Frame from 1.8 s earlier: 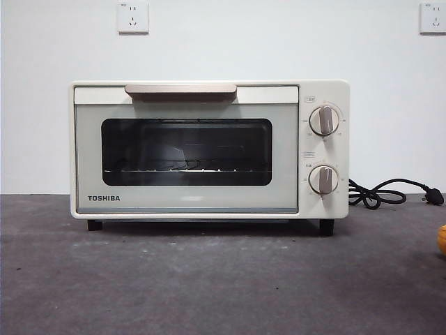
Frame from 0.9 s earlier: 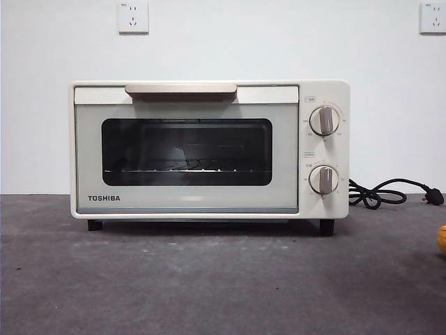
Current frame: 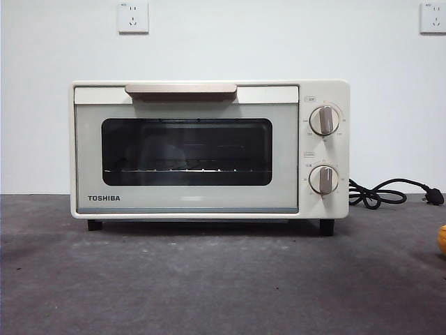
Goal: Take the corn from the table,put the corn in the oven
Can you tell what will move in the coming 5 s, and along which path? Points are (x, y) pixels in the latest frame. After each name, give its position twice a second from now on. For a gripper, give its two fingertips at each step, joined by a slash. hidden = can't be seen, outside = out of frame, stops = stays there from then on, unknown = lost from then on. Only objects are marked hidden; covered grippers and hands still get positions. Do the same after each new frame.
yellow corn cob: (443, 240) (443, 240) (443, 240) (443, 240) (443, 240) (443, 240) (443, 240) (443, 240) (444, 209) (444, 115) hidden
left gripper: outside outside outside outside outside outside outside outside outside (162, 46)/(167, 43) (159, 68)/(164, 65)
right gripper: outside outside outside outside outside outside outside (445, 244)/(445, 235) (445, 211)/(445, 204) outside outside

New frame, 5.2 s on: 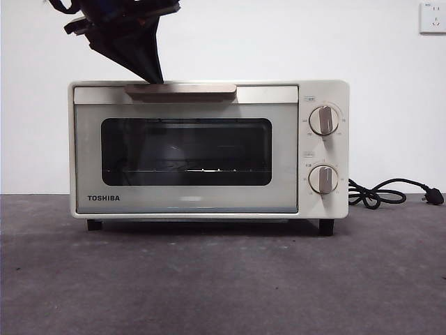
yellow corn cob: hidden hidden hidden hidden hidden (202, 3) (164, 39) (155, 107) (186, 138) (210, 144) (202, 159)
oven door with glass window: (187, 149) (184, 150) (174, 237) (174, 232) stops
left gripper: (157, 87)/(162, 84) (155, 90)/(161, 87) (160, 135)/(169, 132) outside outside outside outside outside outside outside outside
right gripper: outside outside outside outside outside outside (121, 42)/(143, 20) (124, 107)/(144, 84) (159, 142)/(175, 118) (184, 148)/(198, 124) (182, 161)/(203, 116)

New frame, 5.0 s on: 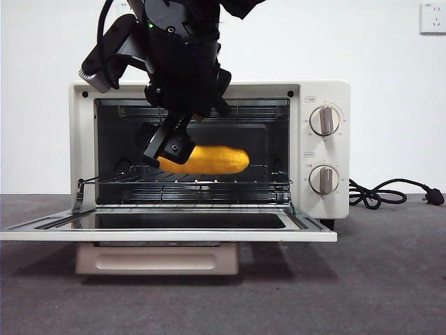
yellow corn cob: (202, 160) (210, 160) (210, 160) (210, 160) (210, 160) (210, 160) (210, 160) (210, 160) (211, 160) (212, 159) hidden
oven door with glass window: (174, 230) (174, 230) (174, 230) (174, 230) (174, 230) (174, 230) (174, 230) (174, 230) (174, 230) (176, 220) (179, 169)
left gripper: outside outside outside outside (105, 20)/(111, 16) (54, 53)/(60, 49) (0, 156)/(3, 151) outside (14, 248)/(21, 243) (20, 235)/(28, 229) (30, 167)/(36, 162)
right gripper: (182, 161)/(203, 115) (169, 153)/(195, 106) (171, 94)/(197, 52) outside outside outside outside outside outside outside outside

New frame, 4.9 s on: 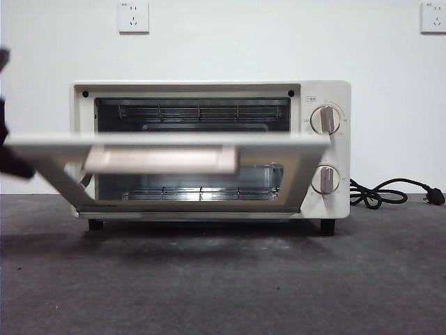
oven door with glass window: (178, 172) (185, 149) stops
left gripper: (27, 177)/(34, 172) (46, 94)/(51, 89) (37, 63)/(42, 59) (41, 50)/(45, 46) (43, 45)/(47, 41) outside outside outside outside outside outside

